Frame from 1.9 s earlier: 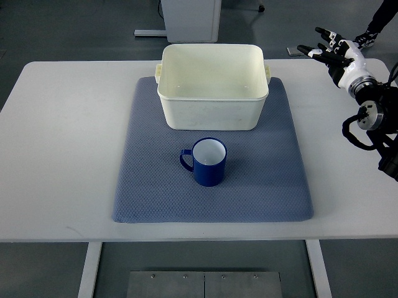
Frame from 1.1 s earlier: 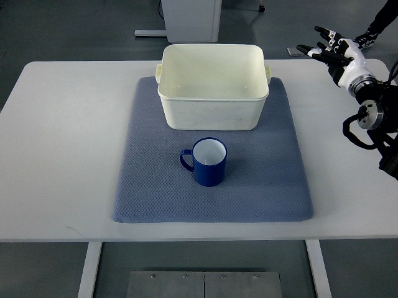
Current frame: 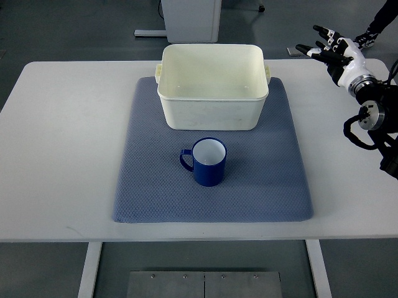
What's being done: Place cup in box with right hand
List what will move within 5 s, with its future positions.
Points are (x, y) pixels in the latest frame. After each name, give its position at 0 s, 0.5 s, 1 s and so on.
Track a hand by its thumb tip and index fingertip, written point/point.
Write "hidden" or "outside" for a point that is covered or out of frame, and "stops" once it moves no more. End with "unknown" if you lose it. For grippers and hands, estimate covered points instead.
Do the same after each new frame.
right robot hand: (296, 47)/(313, 27) (281, 36)/(295, 8) (230, 55)/(234, 13) (186, 111)/(176, 57) (171, 154)/(156, 104) (178, 156)/(166, 109) (184, 162)/(172, 118) (191, 164)/(179, 121) (197, 160)/(185, 116) (198, 166)/(187, 122) (197, 179)/(187, 137)

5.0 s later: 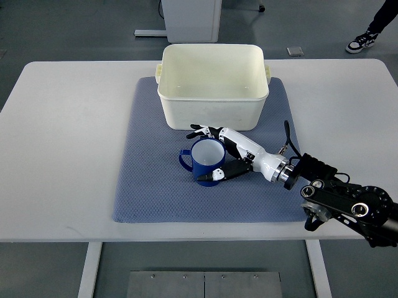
blue mug: (205, 161) (205, 162) (204, 163) (218, 151) (243, 89) (232, 51) (208, 48) (206, 61) (206, 71) (218, 83) (230, 94)
right robot hand: (197, 179)/(187, 137) (197, 181)/(188, 142) (196, 180)/(189, 146) (210, 170)/(200, 133) (233, 111)/(223, 69) (219, 70)/(215, 29) (195, 63)/(196, 29) (192, 73)/(195, 43) (192, 82)/(196, 53) (199, 80)/(201, 45) (205, 77)/(205, 36)

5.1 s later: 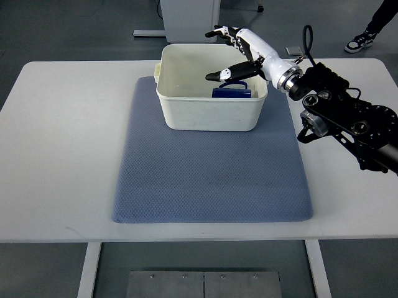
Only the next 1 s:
right robot hand: (206, 77)/(206, 35) (254, 69)/(262, 33) (285, 68)/(299, 41)

